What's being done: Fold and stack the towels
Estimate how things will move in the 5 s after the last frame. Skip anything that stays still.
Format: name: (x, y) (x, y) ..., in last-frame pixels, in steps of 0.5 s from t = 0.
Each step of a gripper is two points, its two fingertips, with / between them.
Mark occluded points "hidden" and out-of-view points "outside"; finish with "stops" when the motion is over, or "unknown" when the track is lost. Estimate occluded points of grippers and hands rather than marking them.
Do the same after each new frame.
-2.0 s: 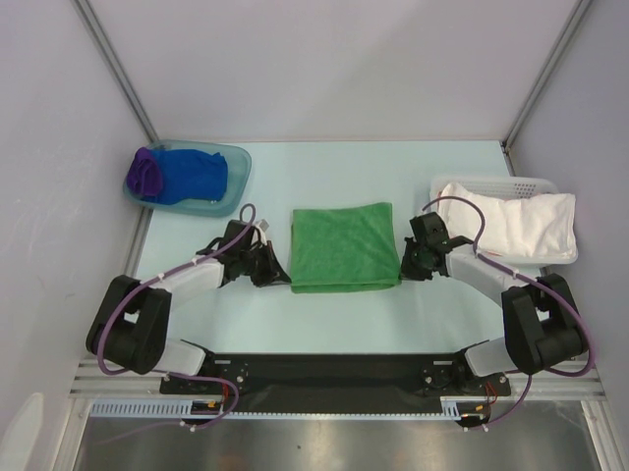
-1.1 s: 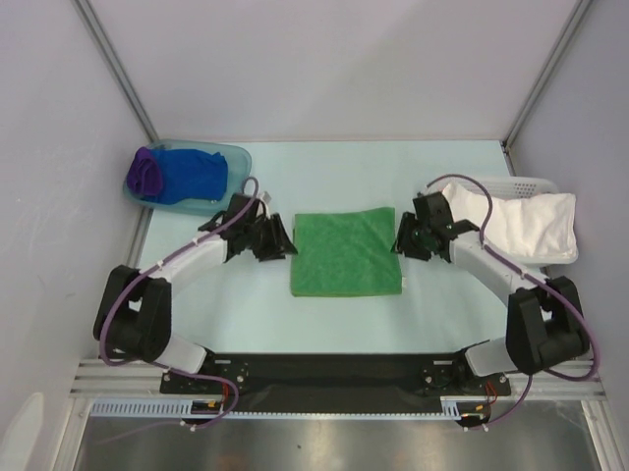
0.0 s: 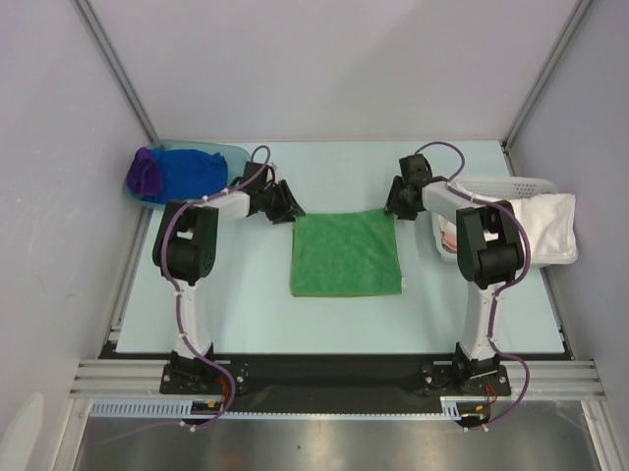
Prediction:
robot's left gripper: (295, 219)/(304, 214) (299, 216)/(301, 216) (292, 207)/(292, 207) (280, 208)/(292, 204) (287, 208)/(297, 204) (294, 208)/(296, 207) (297, 202)/(297, 202) (294, 189)/(294, 189) (289, 194)/(289, 194) (291, 223)/(298, 222) (282, 227)/(291, 224)
robot's right gripper: (387, 213)/(398, 216) (384, 209)/(395, 212) (389, 208)/(389, 209) (386, 205)/(394, 207) (381, 201)/(389, 203) (380, 204)/(386, 206) (388, 202)/(388, 202) (387, 183)/(387, 183) (389, 190)/(389, 190) (392, 217)/(396, 218) (394, 221)/(403, 224)

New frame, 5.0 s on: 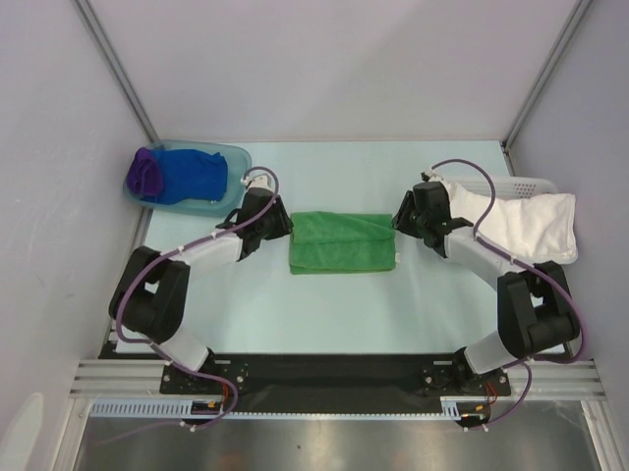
robot's left gripper: (282, 227)/(292, 224) (290, 239)/(299, 236) (293, 241)/(298, 239) (294, 238)/(294, 238) (290, 241)/(290, 241) (288, 242)/(288, 242) (287, 231)/(287, 231) (286, 229)/(286, 229) (283, 248)/(283, 248) (284, 255)/(284, 255) (280, 265)/(287, 263)
robot's right gripper: (394, 221)/(403, 224) (394, 228)/(402, 231) (393, 230)/(401, 233) (392, 231)/(400, 234) (388, 232)/(398, 235) (384, 236)/(393, 240) (393, 235)/(393, 235) (398, 221)/(398, 221) (397, 241)/(397, 241) (398, 249)/(398, 249) (397, 256)/(406, 259)

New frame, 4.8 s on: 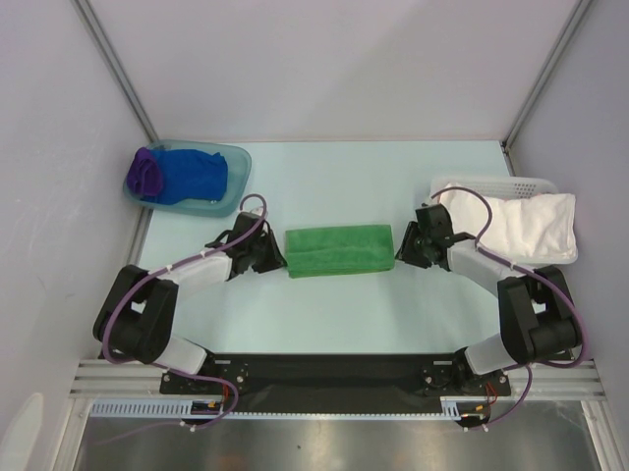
robot's left gripper: (282, 265)/(285, 264) (279, 261)/(287, 259) (284, 233)/(292, 231) (289, 233)/(289, 233) (280, 229)/(296, 224) (279, 232)/(290, 230) (300, 255)/(308, 255) (305, 263)/(306, 263) (298, 271)/(306, 272) (276, 246)/(289, 243) (287, 246)/(300, 243)
robot's right gripper: (397, 257)/(405, 260) (391, 256)/(398, 259) (392, 263)/(394, 264) (396, 265)/(396, 265) (396, 264)/(401, 266) (386, 233)/(390, 234) (369, 243)/(371, 243) (368, 242)/(371, 243) (369, 242)/(372, 242) (369, 233)/(374, 234) (392, 240)/(407, 243)

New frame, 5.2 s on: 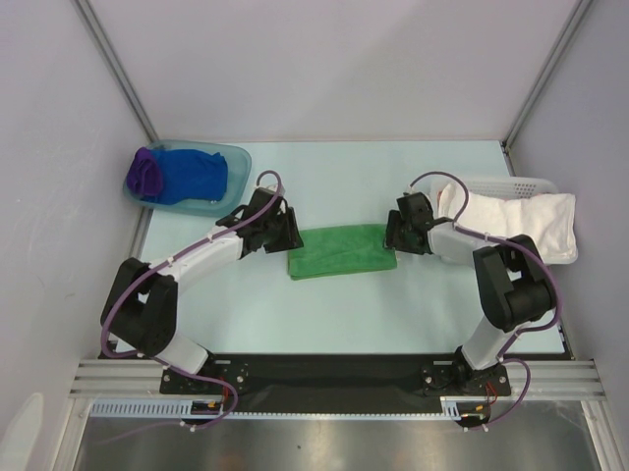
green towel: (342, 251) (341, 251) (340, 251) (346, 250) (363, 245) (444, 212) (467, 204) (487, 209) (501, 220) (508, 227) (508, 227)
robot's left gripper: (289, 247)/(302, 244) (291, 247)/(304, 246) (293, 250)/(306, 248) (289, 240)/(302, 239) (288, 239)/(301, 239) (291, 244)/(303, 244) (292, 253)/(304, 254) (294, 255)/(305, 256) (294, 254)/(306, 255) (287, 249)/(300, 249) (221, 188)/(236, 179)
robot's right gripper: (387, 245)/(405, 248) (378, 246)/(396, 248) (378, 243)/(383, 244) (392, 245)/(392, 245) (408, 221)/(408, 221) (482, 190)/(482, 190) (522, 186)/(522, 186) (539, 198)/(539, 198) (540, 208)/(557, 213) (478, 177)/(513, 190) (374, 198)/(407, 200)

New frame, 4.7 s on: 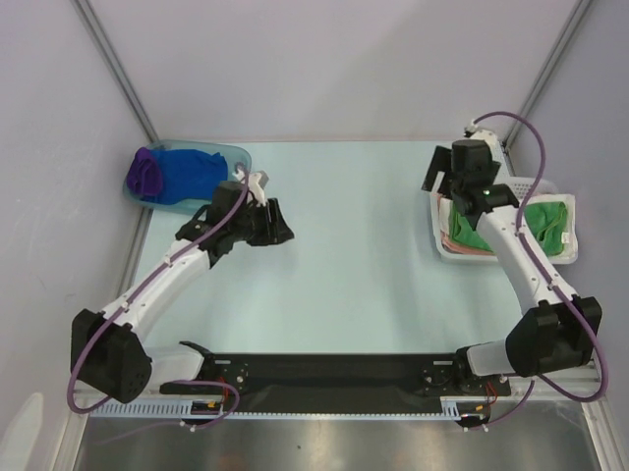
blue towel: (187, 176) (187, 176) (187, 176) (193, 174) (215, 164) (285, 201) (319, 239) (319, 251) (320, 251) (330, 241) (346, 247)
purple towel: (144, 173) (144, 173) (144, 173) (154, 175) (164, 176) stops
robot's left gripper: (277, 235)/(292, 234) (200, 179)/(214, 169) (201, 191)/(210, 183) (207, 181)/(207, 181) (214, 139)/(214, 139) (289, 165)/(289, 165) (298, 227)/(321, 225) (258, 243)/(271, 237) (247, 238)/(260, 230) (272, 250)/(284, 244) (316, 255)/(331, 251)
robot's right gripper: (434, 180)/(468, 189) (358, 210)/(390, 209) (353, 213)/(384, 212) (353, 213)/(383, 212) (352, 214)/(383, 213) (364, 208)/(395, 210) (369, 218)/(401, 221) (318, 265)/(338, 259) (304, 278)/(318, 273) (341, 256)/(342, 256) (363, 246)/(364, 246)

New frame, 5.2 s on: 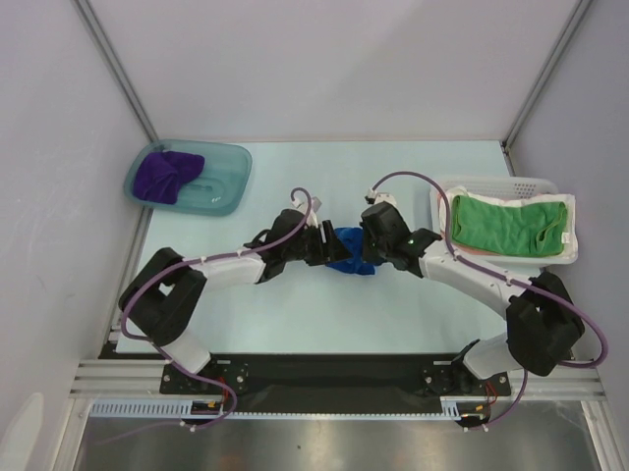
blue towel: (353, 250) (356, 249) (358, 249) (354, 248) (341, 244) (335, 241) (336, 241) (336, 241) (336, 241) (335, 242) (330, 243)
robot's left gripper: (337, 256)/(351, 254) (352, 237)/(364, 235) (322, 257)/(343, 253) (328, 258)/(332, 257) (285, 215)/(289, 214) (283, 231)/(292, 229) (295, 247)/(305, 244) (297, 252)/(308, 249) (303, 249)/(303, 249) (295, 236)/(295, 236) (282, 246)/(282, 246)
robot's right gripper: (362, 252)/(363, 252) (376, 257)/(384, 257) (389, 255)/(389, 255) (392, 255)/(392, 255) (384, 259)/(384, 259) (387, 258)/(388, 258) (389, 257)/(390, 257) (389, 256)/(390, 256) (390, 256)/(391, 256) (385, 254)/(396, 254) (379, 254)/(390, 255)

